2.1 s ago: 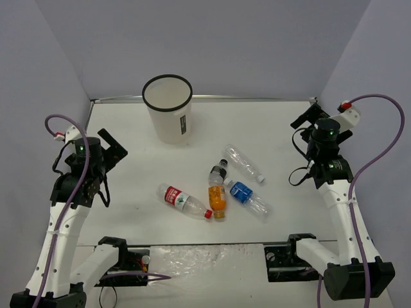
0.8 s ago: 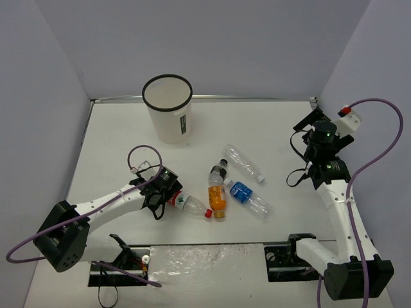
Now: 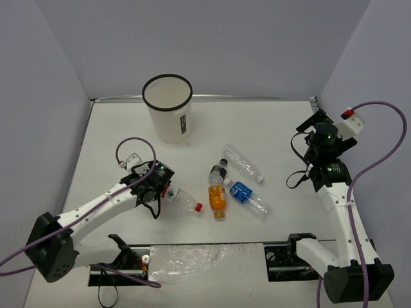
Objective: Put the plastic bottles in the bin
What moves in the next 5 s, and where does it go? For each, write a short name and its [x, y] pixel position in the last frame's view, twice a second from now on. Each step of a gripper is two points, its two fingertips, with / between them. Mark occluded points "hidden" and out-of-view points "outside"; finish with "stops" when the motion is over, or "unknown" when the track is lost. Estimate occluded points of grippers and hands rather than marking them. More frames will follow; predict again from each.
red-label bottle: [175, 196] hidden hidden hidden hidden [174, 109] [174, 109] [174, 109] [174, 109] [173, 107] [172, 106]
clear unlabelled bottle: [243, 164] [243, 164] [243, 164] [243, 164] [243, 164] [243, 154] [229, 104] [195, 65] [165, 82] [168, 95] [169, 103]
robot's left gripper: [152, 190]/[162, 181] [125, 127]/[139, 119] [128, 64]/[143, 57] [140, 57]/[153, 53] [134, 63]/[157, 57] [127, 61]/[153, 56] [112, 117]/[138, 109] [131, 144]/[154, 137] [139, 151]/[161, 145] [168, 163]/[189, 163] [201, 184]/[220, 187]
robot's right gripper: [310, 123]/[329, 141] [274, 120]/[296, 125] [232, 146]/[249, 138] [229, 158]/[245, 148] [231, 157]/[240, 152] [233, 153]/[241, 149] [223, 100]/[232, 94] [171, 42]/[181, 37] [156, 70]/[172, 64] [187, 62]/[211, 58] [267, 118]/[291, 126]

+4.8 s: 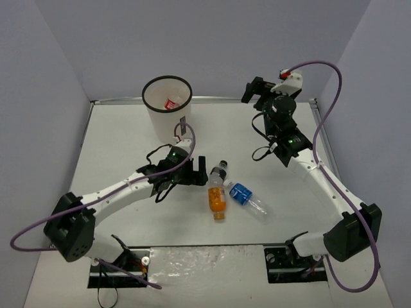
small black-capped bottle: [218, 174] [218, 174] [218, 175] [219, 173] [217, 173] [210, 171] [200, 144] hidden [158, 103] stops
orange bottle: [218, 201] [222, 206] [228, 212] [237, 212] [237, 212] [237, 212] [237, 212] [237, 212] [237, 212] [238, 211] [236, 216]
robot's left gripper: [189, 175]/[209, 177] [207, 188]/[225, 193] [207, 194]/[225, 200] [208, 174]/[227, 182] [208, 163]/[226, 169] [210, 169]/[220, 173] [200, 137]/[212, 141] [154, 63]/[167, 62] [156, 81]/[176, 79] [131, 67]/[156, 64] [114, 148]/[137, 139]
robot's right gripper: [247, 82]/[272, 88] [276, 120]/[299, 130] [274, 123]/[297, 133] [273, 124]/[296, 132] [275, 126]/[299, 135] [278, 128]/[301, 137] [271, 128]/[295, 136] [235, 144]/[257, 142] [215, 183]/[232, 174] [214, 204]/[229, 191] [217, 217]/[234, 204]

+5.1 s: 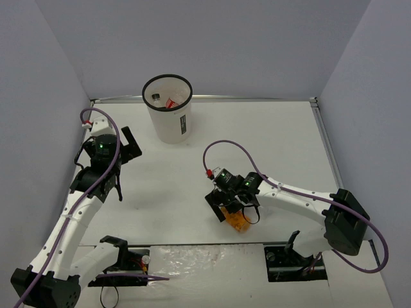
orange bottle: [235, 218] [234, 221] [233, 221] [219, 188] [190, 93] [168, 87] [162, 96] stops
robot's left gripper: [111, 152]/[135, 143] [107, 156]/[130, 146] [102, 156]/[126, 145] [104, 158]/[127, 147] [104, 159]/[127, 148] [106, 159]/[129, 149] [108, 159]/[131, 149] [109, 161]/[132, 151] stops
robot's right gripper: [219, 217]/[238, 205] [220, 224]/[239, 210] [227, 230]/[245, 221] [204, 190]/[218, 183] [184, 79]/[199, 77] [157, 86]/[178, 83] [189, 95]/[213, 88] [236, 151]/[261, 147] [236, 181]/[259, 176] [231, 191]/[252, 184] [233, 194]/[246, 189]

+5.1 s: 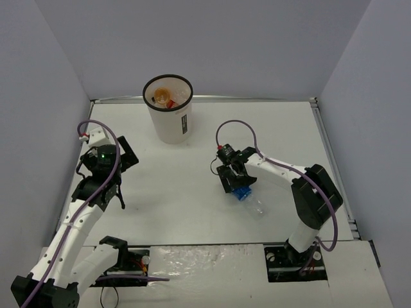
orange bottle: [163, 98] [163, 98] [162, 98] [161, 99] [159, 99] [157, 98] [156, 97] [156, 96] [155, 97] [156, 101] [157, 103]
blue-label bottle: [246, 197] [209, 116] [185, 74] [178, 77] [177, 78] [178, 80] [179, 83] [180, 82] [177, 80] [169, 76] [168, 84]
robot's right gripper: [231, 190]/[244, 185] [194, 89]/[211, 86] [168, 67]/[182, 66] [172, 66]/[183, 68] [173, 63]/[184, 66] [174, 70]/[183, 76] [172, 71]/[186, 78] [173, 72]/[188, 78] [173, 70]/[182, 74] [164, 68]/[173, 70] [162, 78]/[172, 79]

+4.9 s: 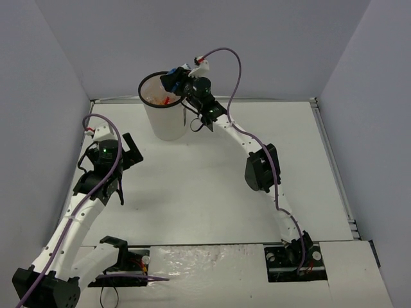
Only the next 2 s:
blue-label bottle: [168, 83] [166, 91] [164, 96] stops
robot's right gripper: [161, 77]/[170, 78] [159, 80]/[177, 80] [159, 84]/[179, 81] [213, 76]/[235, 77] [254, 134]/[275, 142]

